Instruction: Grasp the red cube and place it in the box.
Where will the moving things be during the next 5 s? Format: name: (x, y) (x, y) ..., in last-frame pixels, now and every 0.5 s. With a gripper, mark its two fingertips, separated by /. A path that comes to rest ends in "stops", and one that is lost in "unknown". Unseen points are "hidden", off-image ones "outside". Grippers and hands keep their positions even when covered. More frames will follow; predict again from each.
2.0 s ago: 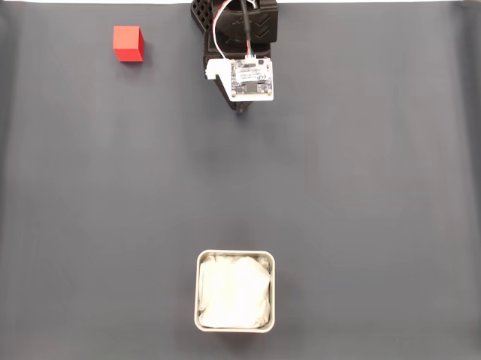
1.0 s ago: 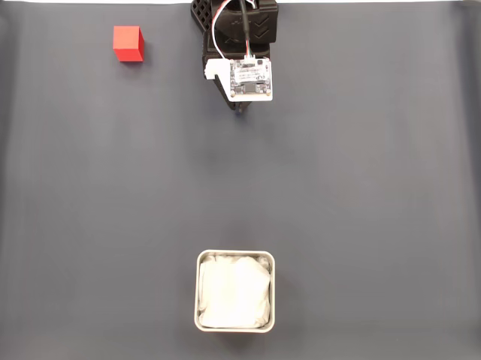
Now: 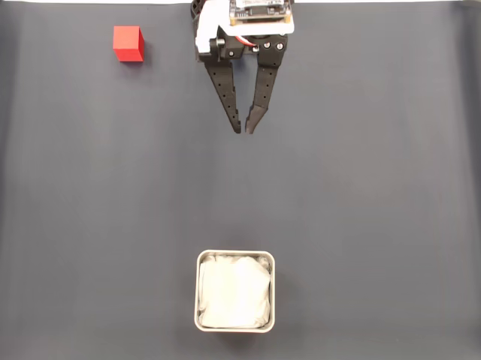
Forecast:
black robot gripper: (239, 132)/(249, 133) (198, 126)/(207, 130) (162, 120)/(170, 125) (134, 101)/(139, 108) (112, 79)/(116, 86) (104, 58)/(107, 66) (104, 40)/(106, 47) (107, 25)/(108, 32) (111, 14)/(111, 19) (116, 6)/(116, 10) (120, 2)/(120, 5)

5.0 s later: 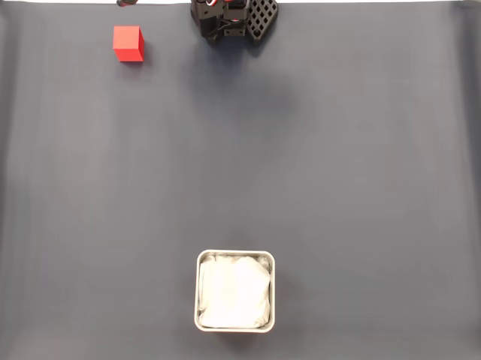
black robot gripper: (120, 2)/(120, 5) (125, 2)/(123, 15) (127, 7)/(120, 31) (128, 12)/(120, 37) (129, 18)/(120, 42) (130, 24)/(121, 49) (131, 29)/(124, 55) (132, 32)/(126, 59) (133, 33)/(126, 58) (132, 32)/(125, 54) (131, 32)/(124, 52)

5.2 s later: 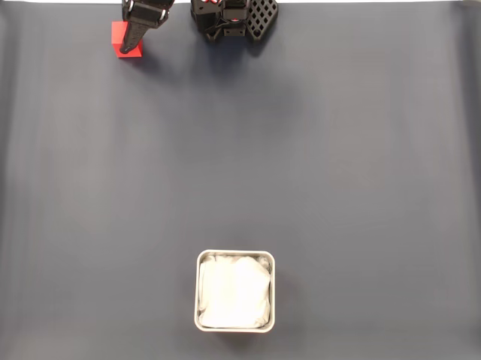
red cube: (127, 39) (127, 39) (107, 39) (95, 53) (99, 94) (109, 142) (129, 200) (166, 233) (202, 250) (223, 264) (231, 276)
black robot gripper: (130, 32)/(123, 52) (130, 32)/(123, 52) (110, 29)/(106, 52) (94, 40)/(97, 68) (91, 78)/(106, 109) (97, 126)/(123, 155) (115, 189)/(150, 211) (151, 225)/(188, 240) (183, 244)/(224, 255) (204, 259)/(246, 268) (212, 272)/(253, 279)

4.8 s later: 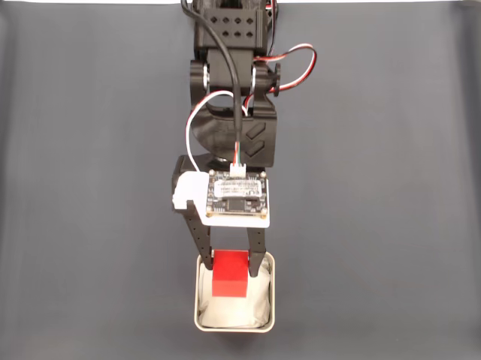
red cube: (230, 273) (233, 281) (239, 281) (238, 284) stops
black robot gripper: (210, 268)/(253, 276) (213, 277)/(255, 283) (219, 278)/(261, 283) (220, 277)/(287, 273) (220, 275)/(314, 262) (226, 257)/(294, 248) (234, 236)/(262, 234) (237, 202)/(247, 204) (237, 161)/(245, 163) (237, 120)/(242, 122) (236, 110)/(241, 112)

